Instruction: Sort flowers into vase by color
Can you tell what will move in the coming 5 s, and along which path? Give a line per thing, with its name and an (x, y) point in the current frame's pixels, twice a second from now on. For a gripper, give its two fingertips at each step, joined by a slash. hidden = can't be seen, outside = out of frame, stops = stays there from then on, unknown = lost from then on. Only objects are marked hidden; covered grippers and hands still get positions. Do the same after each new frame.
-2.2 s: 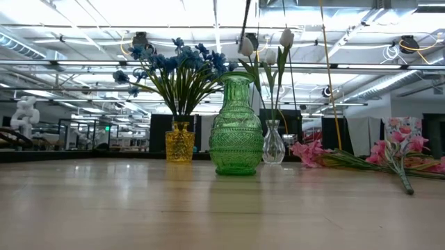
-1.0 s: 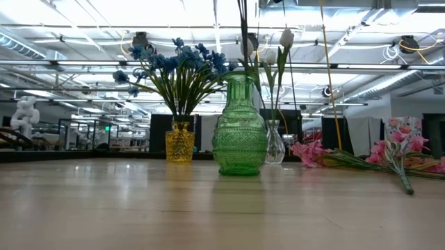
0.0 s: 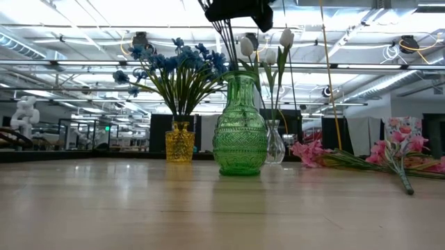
pink flower bunch: (228, 42) (224, 42) (220, 43) stops
pink flower bunch: (400, 156) (400, 156) (400, 156) (400, 156) (400, 156) (400, 156) (400, 156) (401, 158) (392, 157) (377, 155) (381, 156)
pink flower bunch: (355, 158) (355, 158) (355, 158) (355, 158) (355, 158) (355, 158) (355, 158) (355, 158) (355, 158) (347, 159) (346, 159)
robot's right gripper: (209, 18)/(209, 19) (207, 14)/(210, 20) outside/(220, 10) outside (334, 64)/(344, 66) (353, 109)/(373, 116) (383, 139)/(408, 144) (383, 144)/(408, 146) (397, 161)/(406, 161) (375, 104)/(376, 104) (395, 102)/(404, 101)

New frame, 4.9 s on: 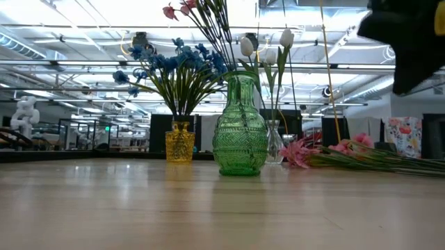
pink flower bunch: (381, 156) (381, 156) (373, 146) (364, 133) (355, 119) hidden hidden hidden hidden hidden hidden
robot's right gripper: (397, 92)/(401, 91) (388, 147)/(416, 147) (393, 157)/(412, 157) (400, 165)/(401, 165) (386, 120)/(386, 120) outside outside outside outside outside outside

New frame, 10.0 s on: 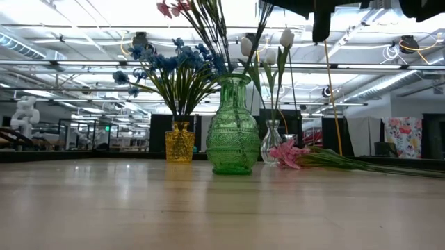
pink flower bunch: (261, 24) (258, 26) (256, 23) (254, 24) (253, 29) (252, 32) (252, 36) (254, 38) stops
robot's right gripper: outside outside outside (250, 5)/(250, 5) (244, 24)/(244, 24) (240, 41)/(240, 42) (241, 34)/(247, 46) outside/(286, 13) (344, 34)/(346, 58) (370, 139)/(383, 139) (367, 164)/(377, 157)

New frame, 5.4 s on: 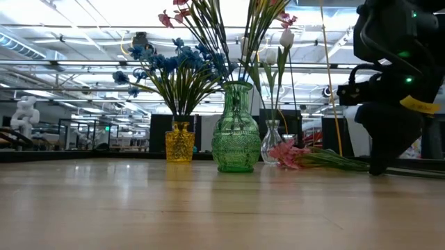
pink flower bunch: (337, 160) (337, 144) (342, 75) hidden hidden hidden hidden (238, 23) (237, 30) (237, 34) (235, 36)
robot's right gripper: (380, 176)/(385, 171) (397, 174)/(397, 174) outside outside outside outside outside outside outside outside outside

